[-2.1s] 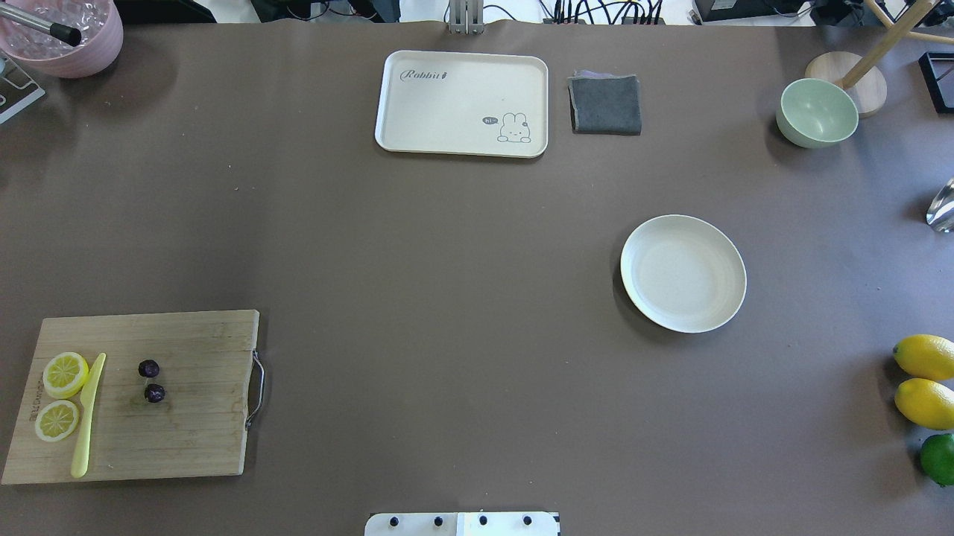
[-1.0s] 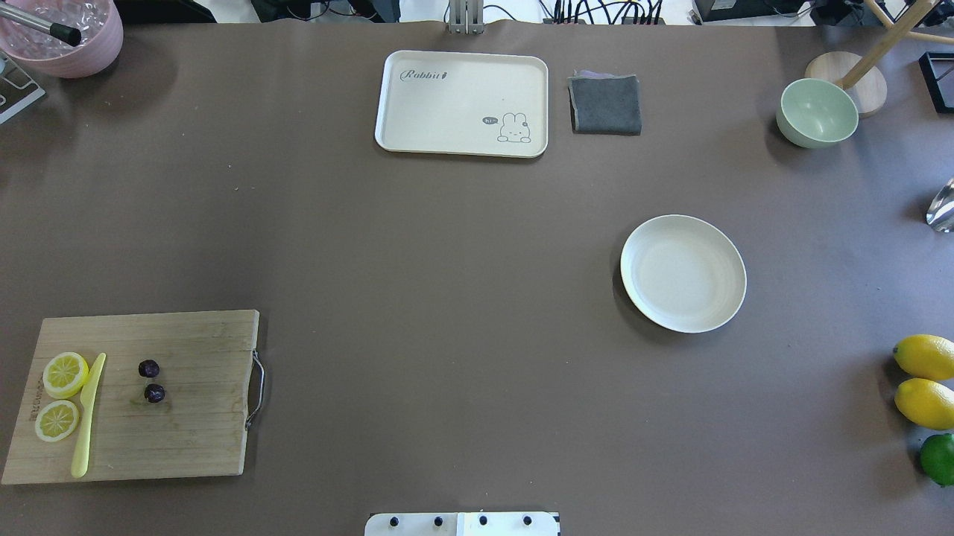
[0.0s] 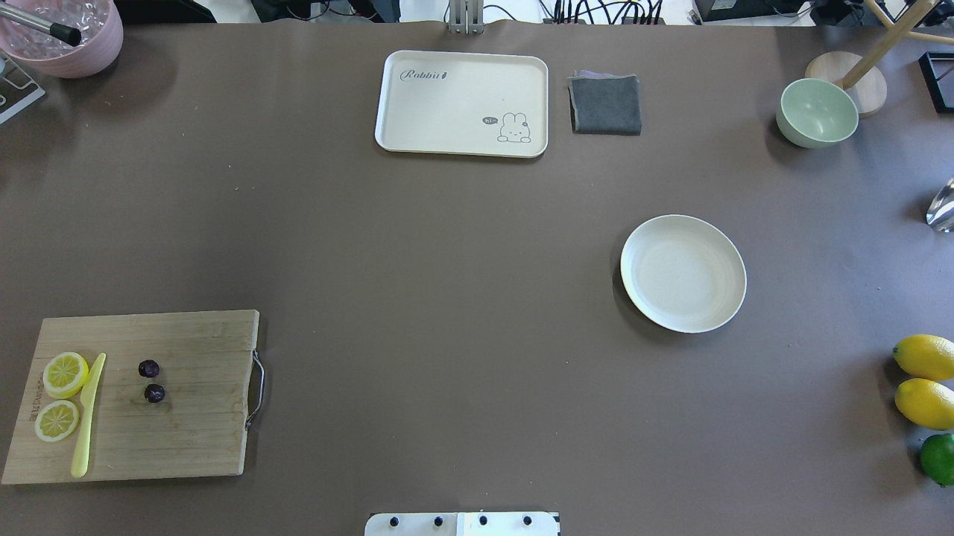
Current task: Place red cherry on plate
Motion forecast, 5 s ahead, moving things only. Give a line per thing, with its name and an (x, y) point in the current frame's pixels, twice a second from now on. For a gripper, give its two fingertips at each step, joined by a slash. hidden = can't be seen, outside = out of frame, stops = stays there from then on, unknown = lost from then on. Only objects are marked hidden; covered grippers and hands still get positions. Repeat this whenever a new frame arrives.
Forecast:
pair of dark red cherries: (152, 381) (152, 381) (152, 381) (152, 381) (152, 381) (152, 381) (152, 381) (154, 382) (158, 382) (169, 381) (173, 380)
robot's left gripper: outside outside outside outside (19, 287)/(72, 278) (118, 353)/(166, 340) (140, 377)/(182, 367) (136, 375)/(165, 368) (146, 372)/(159, 369) (165, 369)/(173, 367) (170, 367)/(178, 365)

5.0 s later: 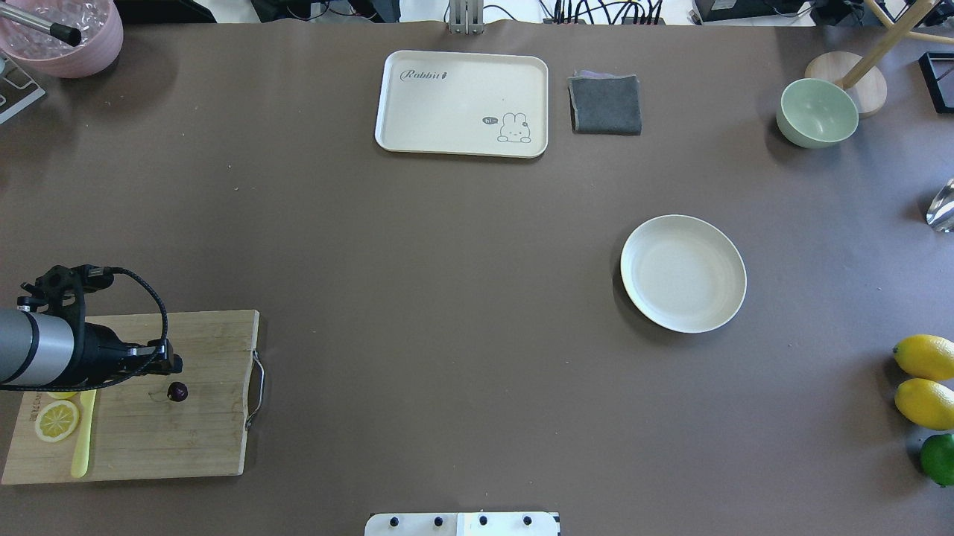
pair of dark red cherries: (173, 380) (173, 380) (172, 380) (171, 380) (174, 379) (214, 365) (317, 331) (380, 325) (414, 338) (435, 347) (438, 349)
round white plate: (683, 274) (683, 274) (683, 274) (683, 274) (675, 274) (624, 260) (523, 288) (473, 317) (455, 337) (444, 348) (444, 348)
robot's left gripper: (170, 367)/(178, 365) (170, 366)/(178, 365) (168, 366)/(176, 364) (168, 366)/(176, 364) (169, 366)/(177, 364) (205, 353)/(213, 351) (313, 316)/(321, 312) (401, 297)/(409, 292) (418, 312)/(426, 308) (426, 346)/(434, 342) (426, 352)/(440, 345)
robot's right gripper: outside (874, 250)/(923, 242) (760, 263)/(801, 259) (731, 263)/(765, 260) (730, 267)/(735, 267) (687, 255)/(689, 255) (577, 287)/(579, 287) (516, 343)/(518, 343) (494, 343)/(518, 347) (522, 291)/(574, 305) (589, 269)/(640, 283)

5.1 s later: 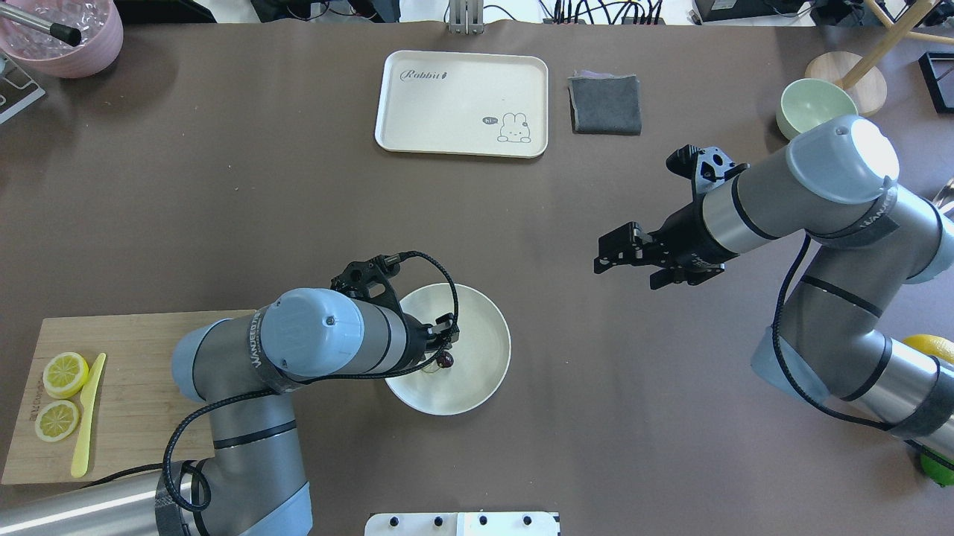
robot's left gripper: (423, 351)/(442, 342) (372, 314)/(419, 297) (207, 231)/(267, 237) outside/(20, 192) outside outside outside outside outside stops
robot's right gripper: (597, 267)/(648, 281) (660, 246)/(710, 258) (799, 235)/(848, 234) (923, 244)/outside outside outside outside outside stops

